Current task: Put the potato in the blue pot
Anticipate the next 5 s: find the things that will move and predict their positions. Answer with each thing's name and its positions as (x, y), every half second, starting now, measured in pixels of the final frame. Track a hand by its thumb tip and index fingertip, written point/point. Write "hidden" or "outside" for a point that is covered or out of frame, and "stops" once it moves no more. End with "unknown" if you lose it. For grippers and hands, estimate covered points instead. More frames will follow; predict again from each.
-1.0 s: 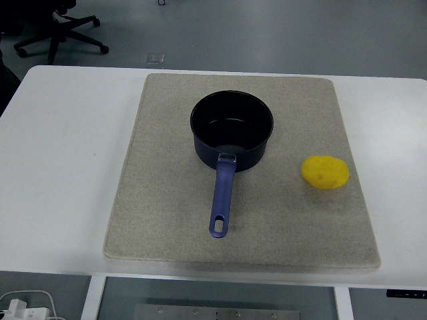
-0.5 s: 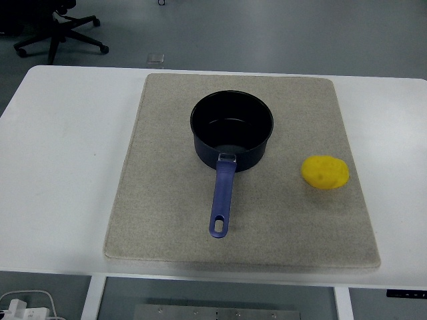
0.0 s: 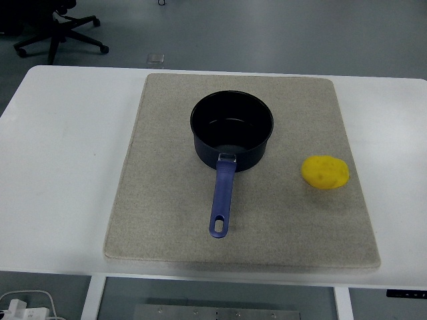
five-fingered robot hand: outside (419, 65)/(421, 47) (395, 68)/(406, 45) (355, 86)/(366, 52) (353, 121)/(353, 76) (360, 157)/(346, 108) (345, 172)/(323, 125) (335, 184)/(311, 139) (330, 189)/(306, 146) (326, 190)/(303, 150) (328, 188)/(307, 155)

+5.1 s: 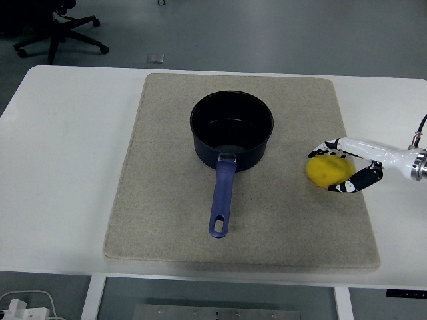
yellow potato: (330, 172) (331, 164) (340, 132) (340, 87) (266, 90) (221, 104) (217, 106) (221, 121) (232, 138) (237, 139) (237, 139)
five-fingered robot hand: (328, 188)/(308, 156) (328, 181)/(308, 149) (336, 149)/(319, 115) (334, 106)/(319, 69) (265, 109)/(243, 73) (221, 121)/(197, 88) (216, 122)/(193, 90) (222, 122)/(199, 85) (241, 101)/(224, 54) (276, 59)/(286, 17) (316, 48)/(339, 22)

